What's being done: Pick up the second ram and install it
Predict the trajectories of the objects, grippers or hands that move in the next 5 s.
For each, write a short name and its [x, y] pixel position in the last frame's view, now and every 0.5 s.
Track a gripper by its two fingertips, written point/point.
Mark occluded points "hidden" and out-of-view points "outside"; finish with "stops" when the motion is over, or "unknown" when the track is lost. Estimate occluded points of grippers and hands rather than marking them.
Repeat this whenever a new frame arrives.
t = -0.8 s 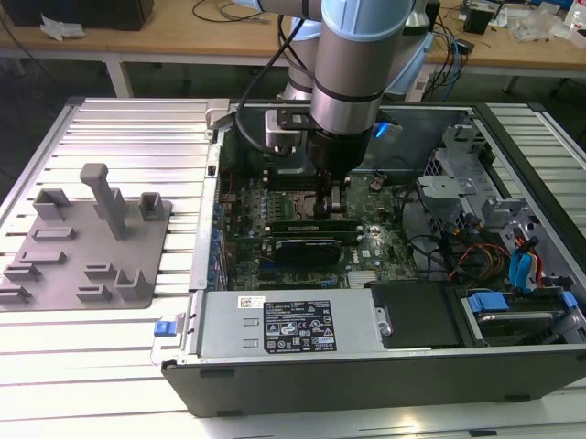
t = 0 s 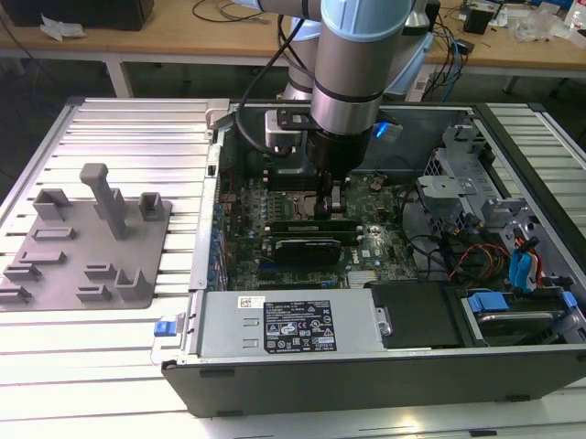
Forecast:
gripper: [318, 228]/[318, 228] [318, 228]/[318, 228] [318, 228]/[318, 228] [325, 228]/[325, 228] [341, 227]/[341, 227] [350, 227]/[350, 227] [349, 231]/[349, 231] [349, 232]/[349, 232] [349, 233]/[349, 233] [349, 232]/[349, 232] [350, 226]/[350, 226]

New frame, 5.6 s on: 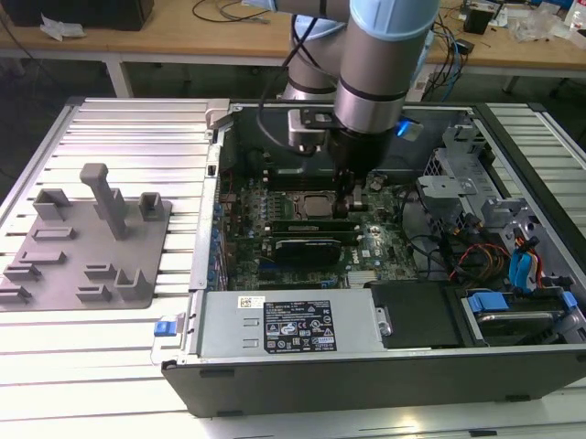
gripper: [337, 227]/[337, 227] [316, 227]/[316, 227] [297, 228]/[297, 228] [294, 231]/[294, 231] [293, 232]/[293, 232] [293, 233]/[293, 233] [293, 234]/[293, 234] [293, 232]/[293, 232] [295, 224]/[295, 224] [319, 224]/[319, 224] [321, 224]/[321, 224]

